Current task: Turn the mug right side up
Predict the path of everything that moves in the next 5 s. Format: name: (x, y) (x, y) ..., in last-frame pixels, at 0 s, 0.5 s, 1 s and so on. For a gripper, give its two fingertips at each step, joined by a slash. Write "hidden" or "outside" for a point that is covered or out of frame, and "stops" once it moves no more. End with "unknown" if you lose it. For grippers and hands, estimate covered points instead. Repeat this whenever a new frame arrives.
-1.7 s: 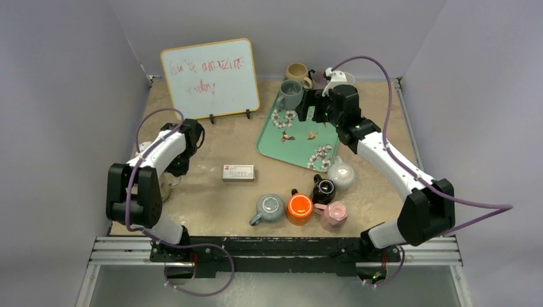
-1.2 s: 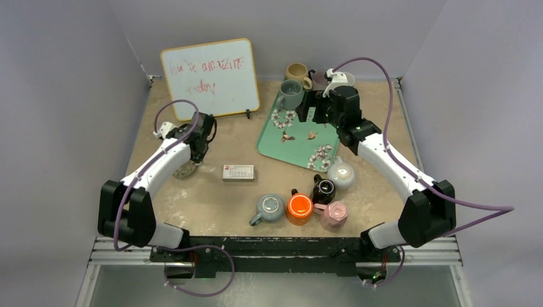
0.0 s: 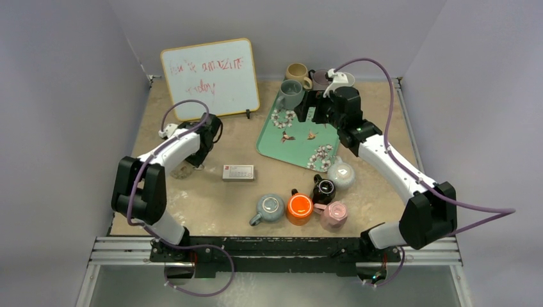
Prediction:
cream floral mug with green interior: (182, 166) (187, 160) (193, 153) (199, 137) (209, 126) (214, 127) (215, 129) (217, 131) stops
robot's left gripper: (191, 163)/(194, 159) (194, 163)/(195, 160) (194, 158)/(196, 154) (205, 143)/(207, 140) (216, 128)/(218, 126) (222, 127)/(223, 125) (219, 131)/(220, 129) (223, 115)/(223, 111) (222, 117)/(222, 114) (223, 116)/(223, 113) (222, 125)/(221, 122)
robot's right gripper: (295, 108)/(318, 107) (300, 110)/(323, 112) (279, 111)/(293, 116) (249, 127)/(261, 132) (236, 130)/(246, 135) (235, 134)/(245, 137) (231, 137)/(242, 125) (216, 140)/(226, 124) (215, 134)/(222, 126) (217, 126)/(219, 124) (216, 131)/(219, 128)

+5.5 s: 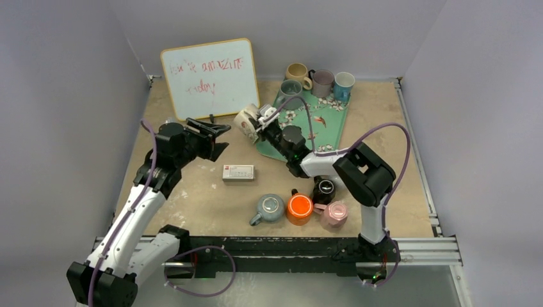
cream floral mug with green interior: (249, 123) (271, 120) (304, 119) (320, 113) (325, 111) (325, 108) (325, 107) (328, 106) stops
robot's left gripper: (227, 141)/(229, 127) (209, 138)/(225, 129) (190, 143)/(214, 147) (177, 143)/(203, 145) stops
robot's right gripper: (248, 117)/(250, 115) (266, 114)/(268, 111) (293, 115)/(294, 112) (308, 111)/(308, 108) (316, 110)/(317, 107) (317, 103)/(318, 99) (310, 97)/(313, 89) (317, 93)/(327, 78) (321, 104)/(327, 93) (319, 97)/(323, 92) (310, 98)/(323, 86)

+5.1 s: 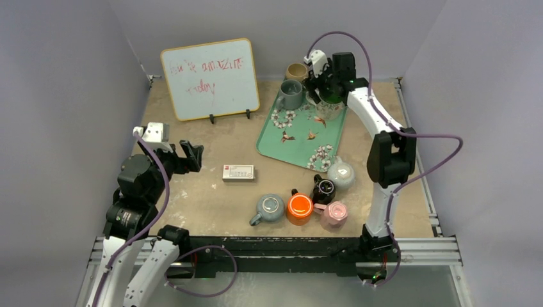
cream floral mug with green interior: (330, 104) (328, 103) (327, 101) (325, 100) (323, 99) (321, 99) stops
robot's left gripper: (176, 143)/(202, 145) (176, 143)/(202, 146) (177, 143)/(202, 146) (177, 143)/(202, 146) (176, 144)/(202, 146) (176, 144)/(202, 146) (176, 144)/(202, 146) (176, 144)/(202, 146) (177, 144)/(202, 146) (177, 143)/(203, 146) (213, 157)/(230, 159)
robot's right gripper: (311, 95)/(325, 81) (326, 105)/(343, 91) (327, 113)/(344, 100) (325, 112)/(340, 100) (323, 112)/(337, 102) (322, 111)/(335, 106) (314, 110)/(326, 107) (312, 112)/(324, 109) (309, 113)/(323, 109) (310, 104)/(326, 103) (300, 114)/(317, 113)

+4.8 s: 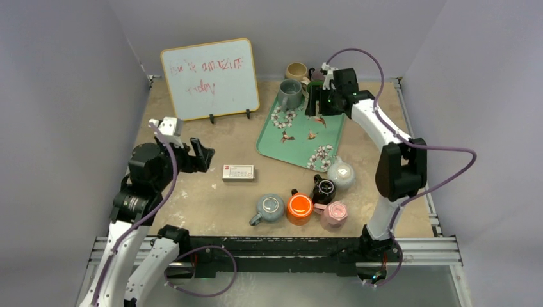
round blue-grey mug: (270, 208) (270, 208) (270, 208) (270, 207) (271, 206) (271, 205) (268, 202) stops
robot's left gripper: (192, 147)/(214, 150) (224, 168)/(239, 170) (245, 195)/(258, 201) (257, 209)/(267, 218) (258, 209)/(265, 217) (257, 210)/(264, 216) (257, 210)/(260, 212) (252, 202)/(255, 204) (251, 198)/(255, 200) (255, 202)/(258, 204) (254, 208)/(258, 210)
robot's right gripper: (306, 113)/(322, 112) (303, 106)/(321, 103) (306, 102)/(327, 99) (310, 103)/(333, 99) (311, 103)/(334, 100) (312, 103)/(335, 100) stops

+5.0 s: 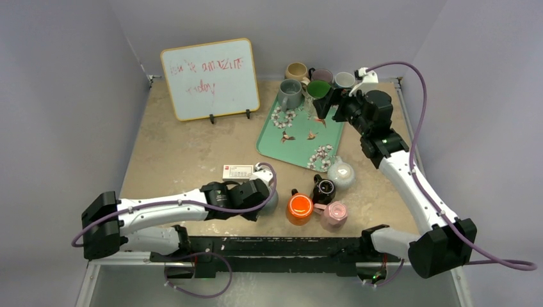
round blue-grey mug: (264, 201) (262, 198) (262, 198) (262, 198) (259, 190) (259, 166) (257, 130) (262, 109) (268, 106) (264, 106) (262, 109)
robot's left gripper: (255, 208)/(258, 210) (254, 210)/(258, 212) (253, 209)/(258, 212) (254, 210)/(257, 211) (251, 204)/(255, 206) (251, 180)/(255, 181) (252, 142)/(255, 142) (263, 121)/(266, 121) (269, 121)/(270, 121) (265, 121)/(267, 121) (264, 127)/(265, 126)
robot's right gripper: (315, 100)/(338, 100) (315, 101)/(338, 100) (315, 101)/(338, 100) (315, 101)/(338, 100) (311, 100)/(332, 100) (303, 99)/(317, 100) (280, 119)/(289, 120) (270, 128)/(273, 128) (267, 126)/(269, 127) (272, 129)/(275, 128) (267, 127)/(267, 129)

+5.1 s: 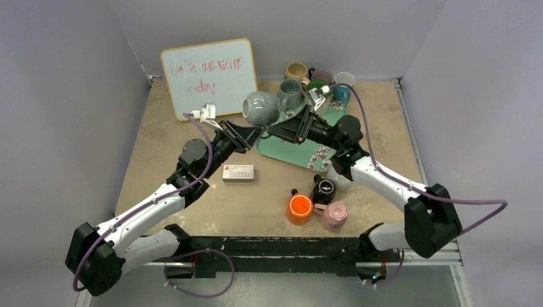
round blue-grey mug: (261, 110) (259, 107) (260, 107) (262, 106) (261, 107) (256, 113) (277, 101) (317, 94) (324, 101) (330, 108) (335, 114)
robot's left gripper: (262, 126)/(264, 126) (261, 124)/(263, 124) (262, 122)/(263, 122) (265, 125)/(266, 124) (266, 125)/(266, 125) (258, 136)/(259, 135) (255, 147)/(266, 144) (245, 135)/(263, 140) (226, 152)/(246, 162) (220, 150)/(241, 160) (219, 149)/(241, 160)
robot's right gripper: (268, 128)/(268, 130) (270, 129)/(271, 131) (268, 128)/(268, 130) (266, 127)/(266, 127) (266, 126)/(265, 126) (263, 127)/(262, 129) (278, 115)/(278, 117) (315, 105)/(314, 107) (336, 114)/(336, 117) (337, 125)/(339, 127) (332, 124)/(335, 125)

